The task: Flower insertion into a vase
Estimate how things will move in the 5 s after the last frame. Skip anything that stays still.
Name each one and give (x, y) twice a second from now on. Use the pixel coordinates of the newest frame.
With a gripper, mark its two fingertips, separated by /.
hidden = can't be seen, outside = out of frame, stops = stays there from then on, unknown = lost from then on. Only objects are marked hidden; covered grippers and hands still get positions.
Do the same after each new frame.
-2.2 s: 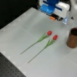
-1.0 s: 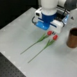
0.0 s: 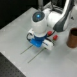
red tulip with green stem: (43, 49) (43, 49) (43, 49) (43, 49) (43, 49) (43, 49) (44, 48) (44, 41) (44, 32) (47, 26) (55, 22)
gripper: (38, 43)/(46, 49) (39, 46)/(47, 51) (39, 47)/(47, 52) (39, 48)/(47, 53) (40, 48)/(45, 51) (42, 50)/(42, 50) (44, 50)/(44, 51) (43, 40)/(43, 41) (43, 34)/(44, 34) (46, 27)/(46, 27) (53, 23)/(54, 23)

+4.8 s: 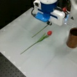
red tulip with green stem: (50, 23) (64, 20) (71, 23) (75, 25) hidden hidden hidden hidden (76, 29) (76, 33) (76, 33)
gripper: (49, 24)/(49, 24) (64, 20)/(64, 20) outside outside outside outside outside outside outside outside outside

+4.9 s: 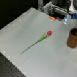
gripper: outside outside outside outside outside outside (74, 20)/outside (68, 17)/outside (60, 15)/(69, 20) (49, 19)/(57, 24) (35, 24)/(41, 29)

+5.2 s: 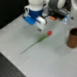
red tulip with green stem: (37, 42) (37, 42) (37, 42) (37, 42) (37, 42) (37, 42) (36, 42) (37, 41) (38, 40) (40, 34) (47, 27)
gripper: (33, 25)/(39, 30) (34, 31)/(40, 36) (33, 36)/(39, 41) (33, 40)/(39, 45) (33, 41)/(39, 45) (33, 41)/(38, 46) (34, 43)/(36, 44) (35, 44)/(35, 44) (37, 41)/(38, 41) (39, 35)/(40, 36) (46, 28)/(46, 28)

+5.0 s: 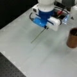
red tulip with green stem: (47, 27) (54, 23) (62, 19) (69, 21) hidden hidden hidden (76, 32) hidden hidden (76, 33)
gripper: (46, 28)/(46, 28) (52, 21)/(52, 22) (60, 19)/(60, 19) (76, 15)/(76, 15) outside outside outside outside outside outside outside

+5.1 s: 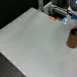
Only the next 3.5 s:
gripper: outside outside outside outside outside (75, 19)/outside (69, 17)/outside (57, 16)/(67, 21)

